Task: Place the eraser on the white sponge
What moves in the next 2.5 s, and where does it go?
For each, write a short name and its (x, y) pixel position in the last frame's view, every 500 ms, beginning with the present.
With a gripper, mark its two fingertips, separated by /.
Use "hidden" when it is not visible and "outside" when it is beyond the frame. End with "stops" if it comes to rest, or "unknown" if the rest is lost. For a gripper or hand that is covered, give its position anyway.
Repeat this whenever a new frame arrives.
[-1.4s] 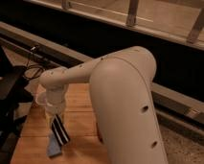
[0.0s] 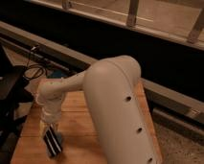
black and white striped eraser: (53, 142) (54, 141) (55, 140) (57, 139) (55, 139) (54, 139)
robot's right gripper: (45, 138)/(55, 134) (45, 138)/(55, 134) (49, 135)/(53, 134) (47, 137)/(57, 133) (41, 138)/(63, 130) (42, 138)/(61, 131)

